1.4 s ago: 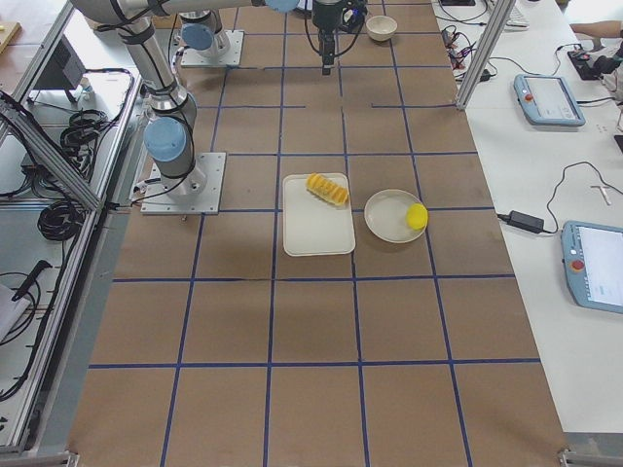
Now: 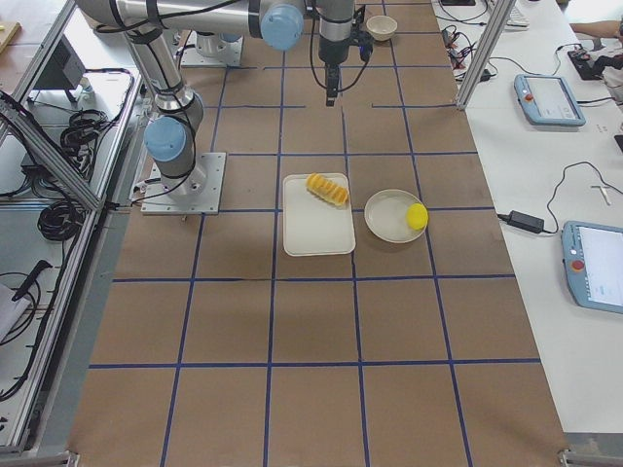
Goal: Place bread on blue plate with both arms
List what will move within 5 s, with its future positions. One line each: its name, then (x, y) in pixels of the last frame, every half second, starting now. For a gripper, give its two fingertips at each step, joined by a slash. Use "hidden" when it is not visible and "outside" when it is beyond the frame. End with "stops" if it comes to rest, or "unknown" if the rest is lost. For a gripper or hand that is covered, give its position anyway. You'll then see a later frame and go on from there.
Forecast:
ridged yellow bread: (327, 189) (327, 189) (327, 189) (327, 189) (327, 189) (327, 189) (327, 188) (327, 186) (330, 165) (336, 131) (331, 103)
robot's right gripper: (329, 88)/(330, 107) (332, 134)/(330, 154) (331, 150)/(324, 168) (335, 174)/(327, 192) (336, 182)/(329, 201) (336, 183)/(327, 201) (336, 182)/(328, 199) (333, 188)/(331, 194) (337, 180)/(336, 184) (344, 138)/(344, 140) (329, 92)/(330, 95)

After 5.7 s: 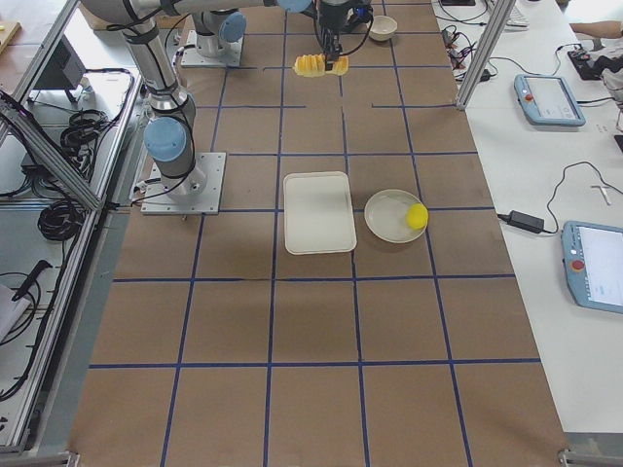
ridged yellow bread: (321, 65) (322, 71) (323, 77) (324, 81) (324, 77) (327, 79) (329, 82) (331, 85) (333, 88) stops
blue plate: hidden hidden hidden (333, 78) (332, 96) stops
robot's left gripper: outside (336, 17)/(336, 17) (340, 52)/(340, 52) (331, 66)/(332, 66) (329, 66)/(333, 68) (332, 54)/(333, 59) (330, 28)/(329, 37) outside outside outside outside/(332, 1)
robot's right gripper: (327, 68)/(328, 70) (327, 73)/(328, 75) (330, 80)/(330, 83) (330, 85)/(330, 87) (329, 80)/(329, 82) (328, 80)/(328, 82) (332, 84)/(332, 86) (336, 90)/(336, 92) (337, 91)/(337, 95) (337, 81)/(337, 97) (341, 78)/(342, 94)

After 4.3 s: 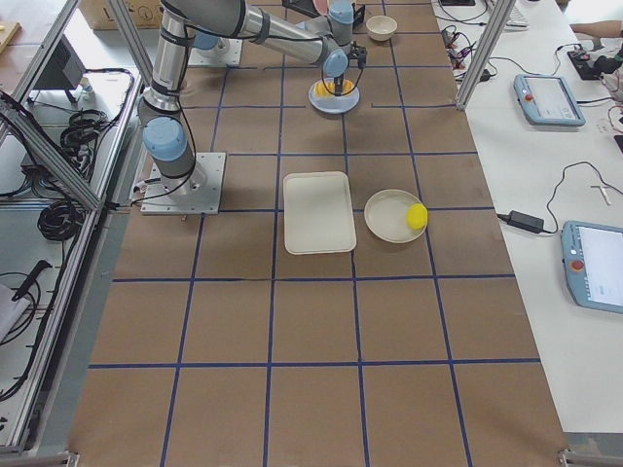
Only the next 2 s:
robot's right gripper: (337, 86)/(337, 96) (338, 81)/(338, 97) (350, 71)/(350, 89) (341, 58)/(338, 77) (324, 47)/(320, 66)

